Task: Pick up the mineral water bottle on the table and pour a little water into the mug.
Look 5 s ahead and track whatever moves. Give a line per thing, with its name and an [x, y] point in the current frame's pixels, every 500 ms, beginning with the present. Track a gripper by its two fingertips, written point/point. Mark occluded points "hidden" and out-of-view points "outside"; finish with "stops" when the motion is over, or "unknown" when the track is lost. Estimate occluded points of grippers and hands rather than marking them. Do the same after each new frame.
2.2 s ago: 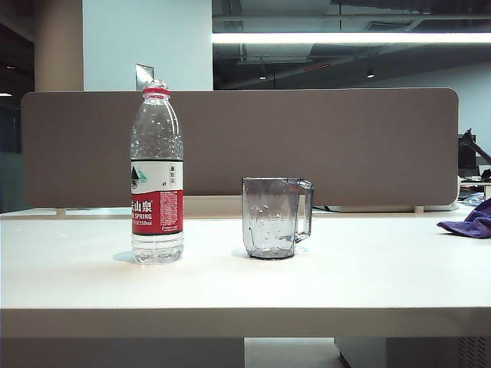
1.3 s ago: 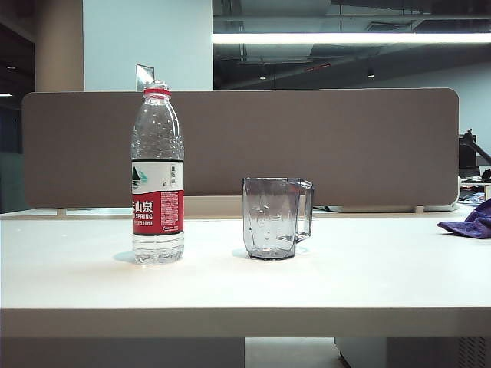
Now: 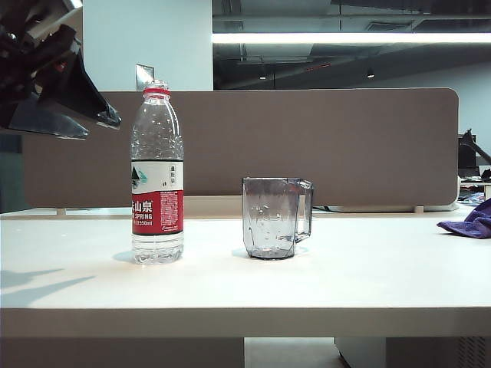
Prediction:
clear water bottle with red label: [157, 173] [157, 173] [157, 173] [157, 173] [157, 173] [158, 173] [159, 173] [158, 170] [151, 161] [146, 155] [156, 152]
robot's left gripper: [84, 134]/[115, 123] [83, 166]/[120, 155] [109, 160]/[145, 151] [125, 173]/[167, 168] [143, 170]/[183, 168] [152, 184]/[189, 179] [158, 184]/[186, 180] [160, 183]/[184, 179] [149, 178]/[173, 177] [140, 165]/[165, 168] [160, 154]/[183, 168]

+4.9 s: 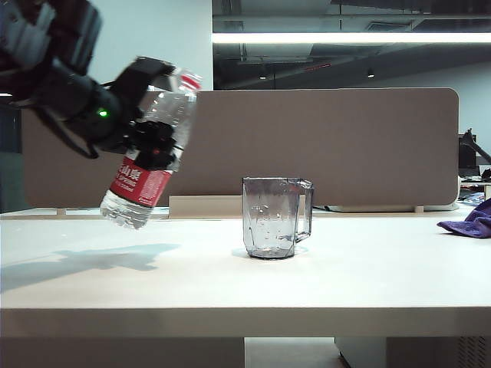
clear water bottle with red label: [155, 152] [157, 152] [158, 161] [175, 169] [189, 171] [183, 169] [188, 160] [192, 153] [192, 152] [190, 162] [187, 170]
robot's left gripper: [153, 155]/[177, 166] [152, 152]/[173, 171] [164, 148]/[179, 171] [176, 166]/[183, 191] [190, 168]/[191, 196] [185, 163]/[181, 192] [190, 157]/[184, 184] [196, 144]/[187, 171] [198, 141]/[188, 168] [191, 158]/[193, 183] [187, 171]/[206, 186]

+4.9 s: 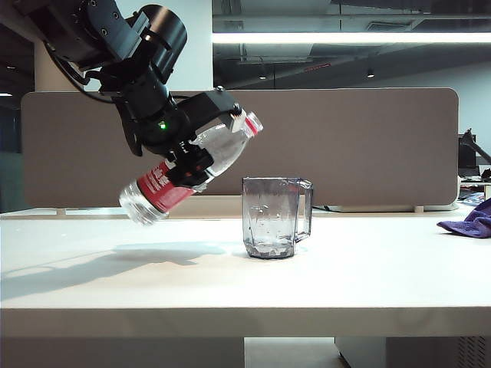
clear water bottle with red label: [192, 167] [174, 178] [176, 175] [164, 174] [165, 174] [168, 175] stops
robot's left gripper: [189, 168]/[203, 187] [170, 183]/[193, 191] [171, 182]/[197, 186] [160, 184]/[187, 182] [162, 184]/[189, 182] [156, 200]/[194, 197] [153, 196]/[196, 192] [126, 181]/[172, 177] [78, 122]/[84, 121] [7, 103]/[9, 103] outside

